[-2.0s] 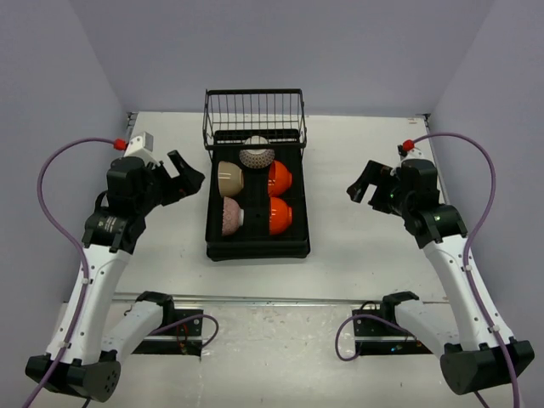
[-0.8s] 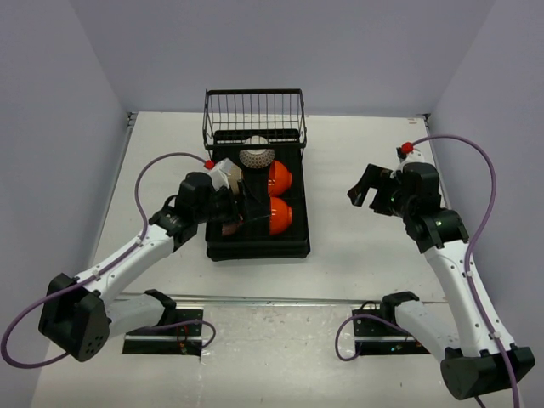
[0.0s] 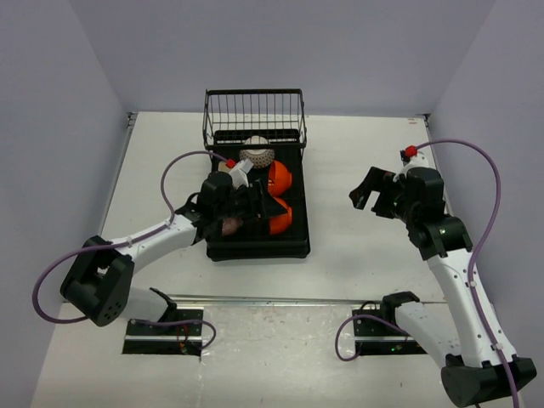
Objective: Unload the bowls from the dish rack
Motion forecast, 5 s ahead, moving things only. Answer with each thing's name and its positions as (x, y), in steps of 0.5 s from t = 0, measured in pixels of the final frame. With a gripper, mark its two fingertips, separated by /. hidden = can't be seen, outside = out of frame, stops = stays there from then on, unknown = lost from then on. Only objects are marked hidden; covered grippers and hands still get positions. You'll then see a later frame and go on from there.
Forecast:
orange bowl: (280, 216) (280, 216) (280, 216) (280, 216) (281, 217) (286, 215) (285, 206) (220, 200) (155, 210) (134, 193) (132, 189)
robot's left gripper: (273, 213)/(286, 211) (281, 209)/(288, 207) (282, 212)/(287, 211) (287, 214)/(287, 214) (287, 214)/(287, 214) (291, 210)/(291, 210) (290, 204)/(290, 204) (256, 188)/(256, 188) (168, 198)/(169, 198) (147, 186)/(147, 186) (149, 187)/(149, 187)

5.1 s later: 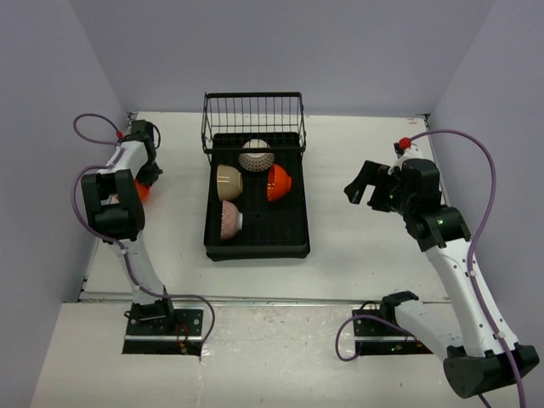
pink patterned bowl: (230, 220) (230, 220) (230, 220) (230, 220) (230, 220) (230, 220) (230, 220) (231, 220) (233, 219) (236, 216) (234, 208)
robot's left gripper: (148, 186)/(148, 186) (144, 183)/(145, 182) (135, 187)/(152, 179) (155, 185)/(175, 173) (205, 196)/(221, 190) (216, 209)/(230, 205) (225, 220)/(233, 218) (232, 216)/(234, 215) (236, 216)/(236, 216) (239, 212)/(239, 212) (239, 209)/(239, 209)

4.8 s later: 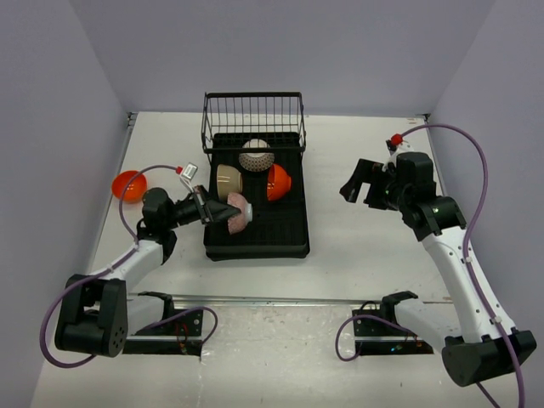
pink patterned bowl: (239, 213) (226, 201) (212, 187) (198, 178) (172, 173) (129, 195) (117, 226) (115, 228) (114, 231) stops
robot's left gripper: (240, 210)/(240, 210) (234, 193)/(234, 193) (219, 184)/(219, 184) (211, 173)/(211, 173) (185, 161)/(185, 161) (143, 179)/(143, 179) (131, 215)/(131, 215) (127, 227)/(127, 227) (122, 226)/(133, 218) (154, 177)/(168, 165) (200, 180)/(207, 176)
robot's right gripper: (342, 190)/(370, 195) (340, 190)/(368, 195) (338, 191)/(366, 196) (336, 190)/(364, 194) (336, 190)/(364, 194) (334, 191)/(362, 195) (334, 190)/(362, 195) (334, 189)/(362, 193) (334, 189)/(363, 193) (333, 188)/(361, 192) (331, 179)/(360, 184)

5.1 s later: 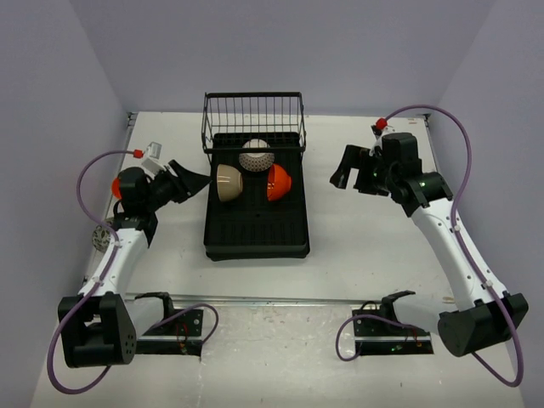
beige bowl: (229, 183) (229, 183) (229, 183) (229, 183) (229, 183) (230, 184) (229, 185) (227, 186) (225, 184) (223, 175) (220, 176)
robot's left gripper: (203, 181)/(210, 177) (209, 183)/(216, 181) (214, 186)/(220, 184) (219, 185)/(223, 183) (224, 183)/(227, 181) (230, 180)/(230, 180) (230, 179)/(230, 179) (224, 177)/(224, 177) (223, 175)/(223, 174) (221, 162)/(221, 162) (220, 168)/(220, 168)

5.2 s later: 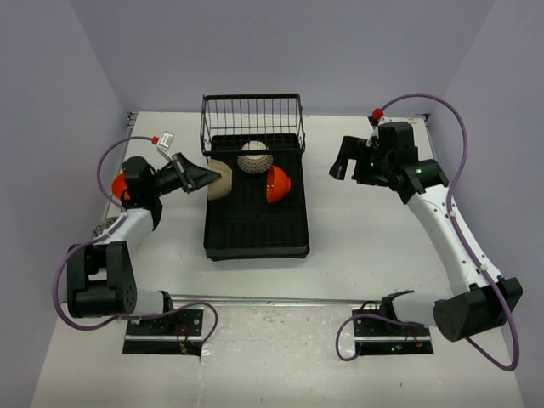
beige bowl: (218, 179) (207, 193) (182, 176) (152, 168) (130, 179) (124, 179) (122, 177) (125, 181) stops
robot's left gripper: (220, 175)/(220, 175) (214, 189)/(214, 189) (204, 177)/(204, 177) (161, 154)/(161, 154) (143, 169)/(144, 169) (137, 170)/(137, 169) (136, 169)/(137, 169) (138, 174)/(139, 174) (136, 176)/(142, 174) (130, 159)/(142, 153) (161, 179)/(173, 172)

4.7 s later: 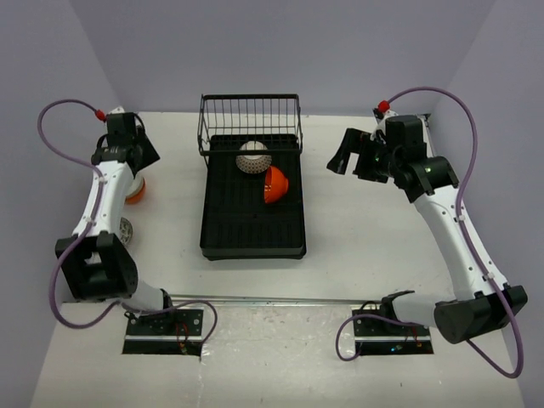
robot's left gripper: (141, 163)/(153, 157) (190, 192)/(199, 187) (197, 188)/(206, 189) (153, 187)/(162, 182) (147, 187)/(157, 181) (147, 185)/(158, 180) (148, 185)/(159, 179) (147, 184)/(159, 178) (148, 184)/(161, 178) (157, 189)/(168, 184) (160, 190)/(171, 185)
robot's right gripper: (329, 165)/(357, 171) (329, 175)/(356, 182) (321, 194)/(349, 197) (286, 209)/(312, 210) (260, 197)/(281, 201) (269, 196)/(285, 200) (265, 190)/(281, 194) (275, 186)/(282, 187) (278, 183)/(282, 184) (281, 183)/(284, 183) (286, 188)/(288, 189)

